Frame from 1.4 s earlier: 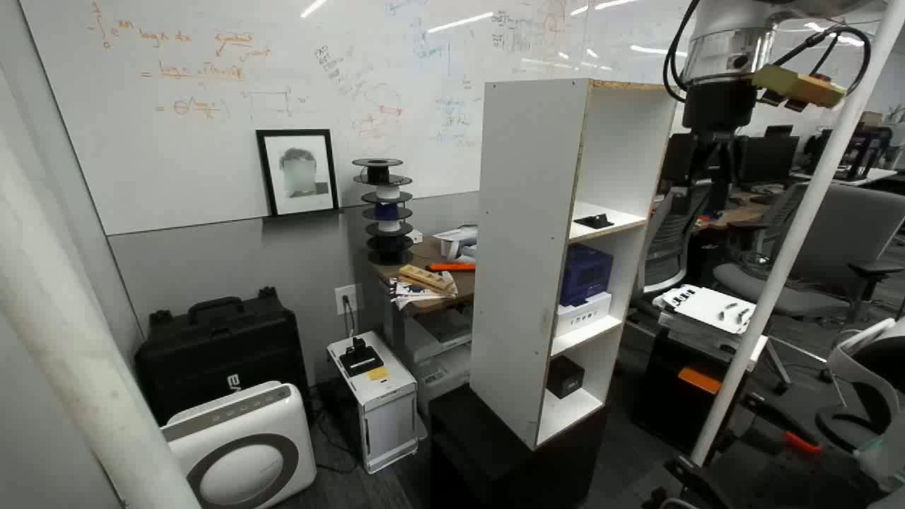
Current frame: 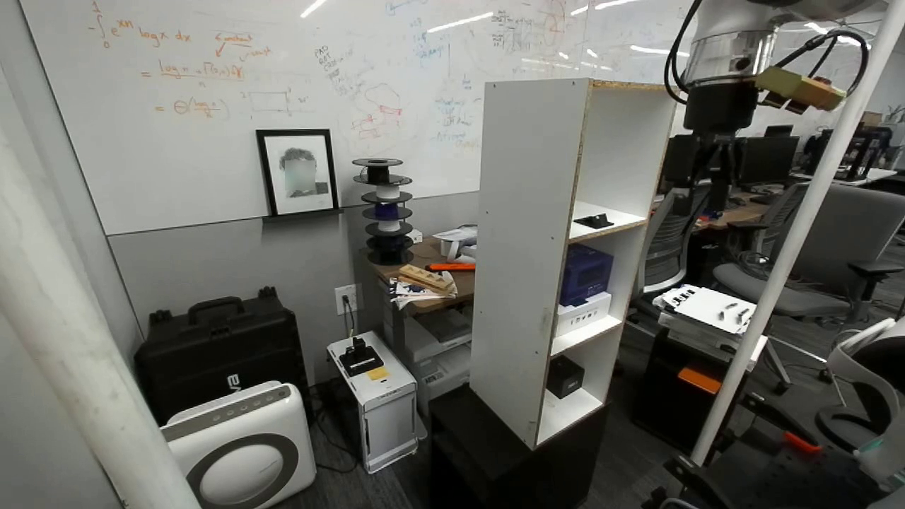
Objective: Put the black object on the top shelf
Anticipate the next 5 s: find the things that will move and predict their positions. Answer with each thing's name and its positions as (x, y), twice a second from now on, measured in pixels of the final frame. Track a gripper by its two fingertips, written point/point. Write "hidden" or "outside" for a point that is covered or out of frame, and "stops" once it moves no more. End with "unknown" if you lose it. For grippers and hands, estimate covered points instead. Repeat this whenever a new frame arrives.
small black bracket: (594, 221) (594, 221) (594, 221) (594, 221) (594, 221) (594, 221) (594, 221) (608, 211) (652, 184) (695, 156) (712, 124)
robot gripper: (687, 195)/(724, 204) (690, 198)/(714, 206) (667, 206)/(694, 205) (638, 216)/(665, 211) (611, 220)/(641, 212) (591, 218)/(622, 212) (586, 218)/(606, 215) (602, 210)/(612, 209) (644, 183)/(655, 182) (686, 155)/(697, 155) (702, 122)/(714, 123)

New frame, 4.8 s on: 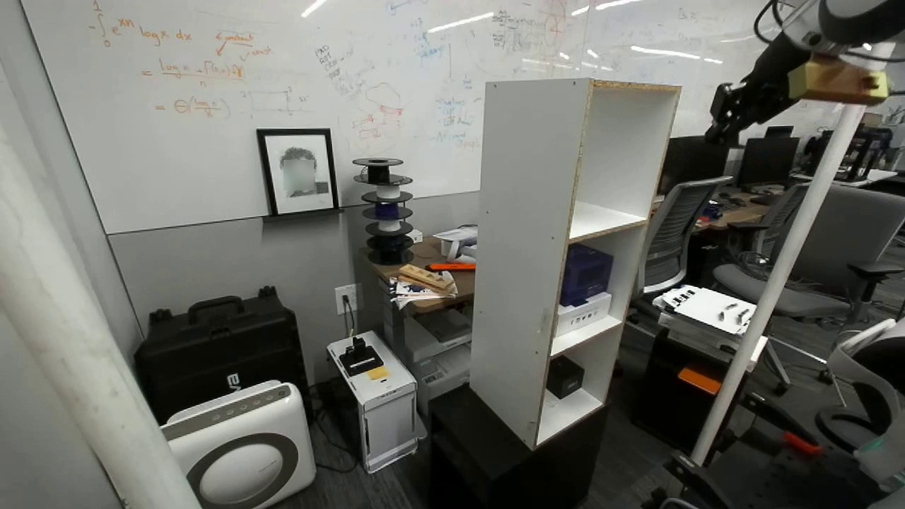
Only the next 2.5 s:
small black bracket: (721, 140) (697, 100) (673, 59) (658, 61) (644, 70) (631, 78)
robot gripper: (711, 139)/(723, 139) (689, 98)/(700, 99) (666, 58)/(678, 59) (662, 64)/(685, 67) (661, 78)/(698, 82) (660, 91)/(710, 96)

